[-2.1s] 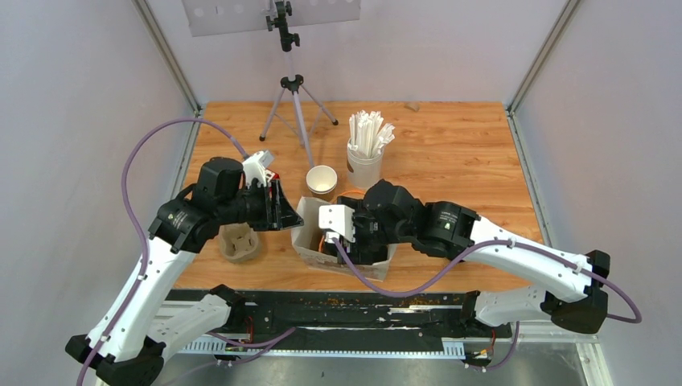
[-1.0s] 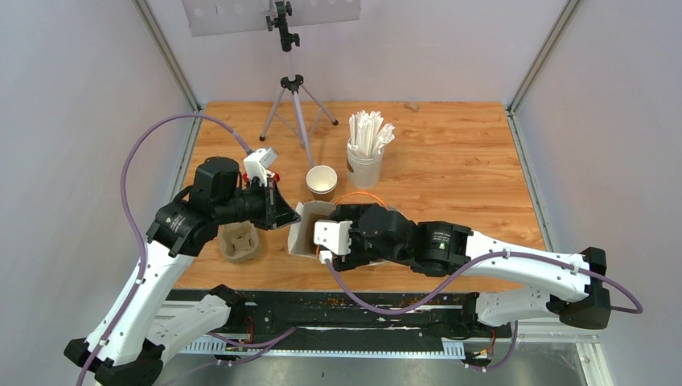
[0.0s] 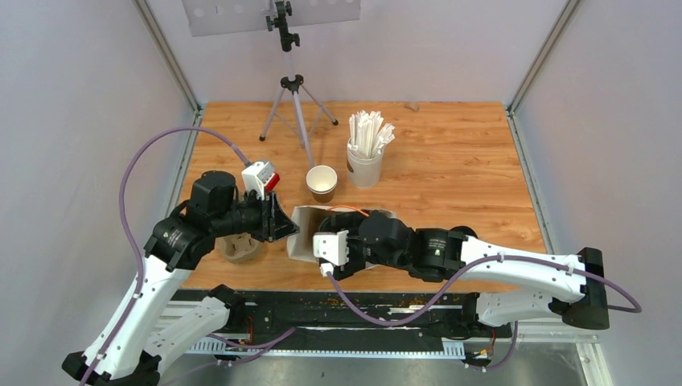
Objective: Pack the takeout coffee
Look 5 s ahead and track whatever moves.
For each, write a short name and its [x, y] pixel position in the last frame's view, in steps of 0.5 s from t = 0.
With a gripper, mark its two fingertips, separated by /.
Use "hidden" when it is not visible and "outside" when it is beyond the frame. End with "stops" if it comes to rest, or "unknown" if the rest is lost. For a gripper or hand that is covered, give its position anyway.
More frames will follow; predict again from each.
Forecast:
robot's left gripper: [293, 226]/[299, 228] [293, 240]/[298, 242] [298, 241]/[298, 241] [299, 244]/[299, 244] stops
robot's right gripper: [336, 251]/[336, 219] [338, 259]/[337, 228] [332, 257]/[331, 227] [325, 255]/[323, 225] [331, 257]/[327, 228] stops

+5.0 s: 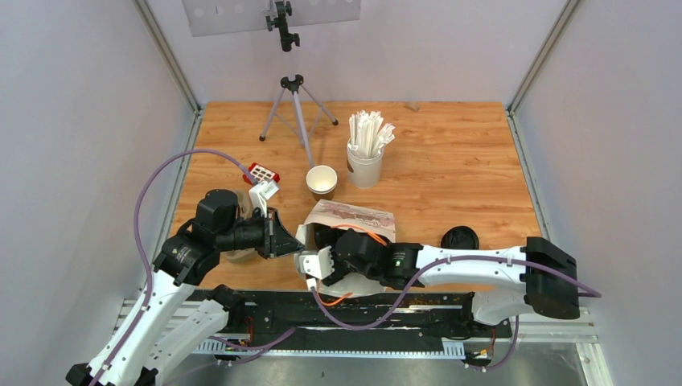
robot's right gripper: [333, 252]/[329, 226] [334, 250]/[331, 224] [333, 249]/[330, 223] [332, 248]/[330, 222] [333, 245]/[331, 219] [333, 245]/[331, 216] [333, 247]/[331, 216] [332, 248]/[330, 220] [332, 246]/[330, 223] [332, 236]/[332, 233] [329, 235]/[329, 232]

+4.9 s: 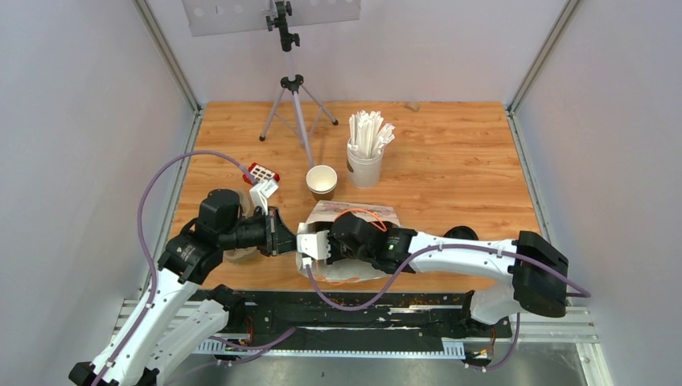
paper bag with orange handles: [347, 241] [347, 240] [347, 239] [348, 236] [349, 228] [346, 224] [341, 224] stops
robot's left gripper: [306, 245]/[306, 245] [306, 244]/[306, 244] [306, 244]/[306, 244] [307, 243]/[307, 243] [307, 238]/[307, 238] [306, 234]/[306, 234] [304, 232]/[304, 232] [297, 221]/[304, 222] [284, 202]/[298, 205] [271, 192]/[298, 198] [256, 206]/[284, 213]
robot's right gripper: [330, 235]/[329, 233] [329, 231]/[329, 228] [329, 229]/[329, 228] [329, 226]/[329, 224] [333, 225]/[333, 223] [333, 222]/[333, 219] [332, 209]/[333, 205] [333, 198]/[336, 194] [339, 174]/[343, 169] [372, 143]/[393, 135] [395, 133]/[410, 131]

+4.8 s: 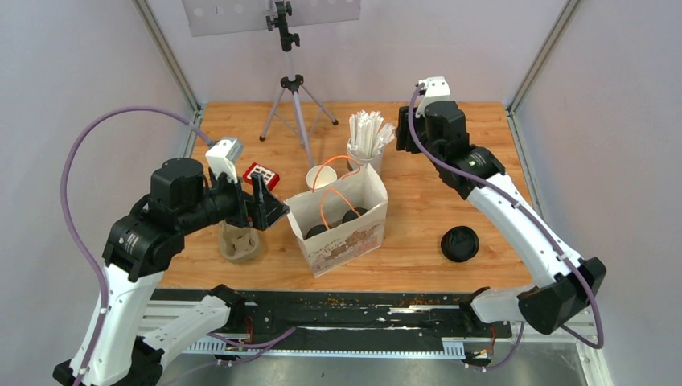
white wrapped straw: [376, 150] [376, 150] [376, 150] [376, 149] [381, 145] [409, 135] [423, 149] [398, 173] [362, 186] [344, 198] [341, 209]
robot's left gripper: [261, 201]/[288, 208] [251, 211]/[280, 217] [249, 212]/[278, 218] [250, 212]/[279, 217] [251, 213]/[280, 217] [252, 208]/[281, 212] [253, 206]/[282, 210] [255, 207]/[284, 209] [252, 206]/[281, 208] stops
robot's right gripper: [398, 131]/[416, 129] [390, 141]/[400, 138] [387, 141]/[393, 139] [387, 136]/[388, 135] [392, 128]/[392, 128] [431, 115]/[432, 115] [462, 142]/[463, 142] [435, 166]/[435, 166] [396, 165]/[396, 165] [361, 179]/[362, 179] [365, 164]/[373, 164]

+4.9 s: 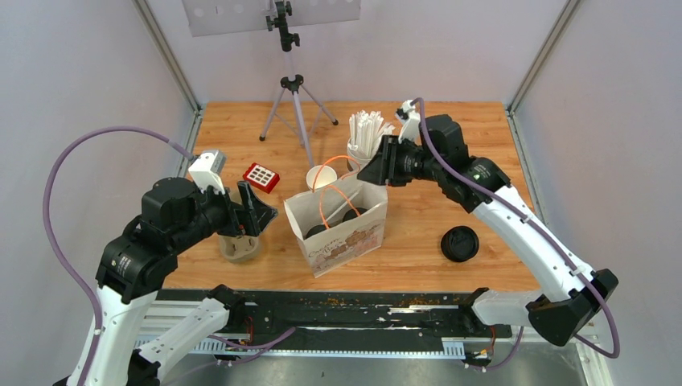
white wrapped straw: [373, 147] [373, 147] [373, 147] [373, 147] [373, 147] [373, 146] [381, 139] [410, 131] [421, 145] [393, 178] [361, 194]
robot's left gripper: [247, 208]/[277, 210] [246, 211]/[276, 213] [240, 218]/[270, 221] [234, 220]/[265, 222] [231, 222]/[262, 224] [231, 221]/[262, 224] [235, 217]/[266, 219] [231, 214]/[263, 215] [225, 207]/[258, 209] [227, 201]/[260, 203] [227, 208]/[259, 209]
robot's right gripper: [360, 174]/[368, 174] [384, 134]/[394, 129] [390, 146]/[397, 138] [384, 149]/[388, 139] [382, 143]/[384, 136] [384, 137]/[384, 136] [396, 118]/[396, 118] [434, 100]/[435, 99] [464, 139]/[465, 139] [432, 161]/[433, 161] [392, 165]/[393, 165]

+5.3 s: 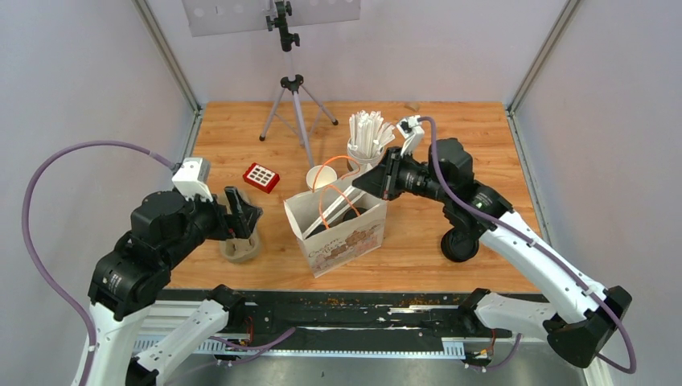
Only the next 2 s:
white wrapped straw: [332, 211] [347, 207] stops
robot's left gripper: [229, 207]/[261, 208] [221, 195]/[255, 199] [219, 174]/[253, 182] [223, 195]/[253, 199] [226, 198]/[255, 199]
robot's right gripper: [354, 181]/[355, 180] [364, 159]/[394, 155] [435, 160]/[475, 156] [451, 181]/[491, 184] [452, 179]/[491, 182]

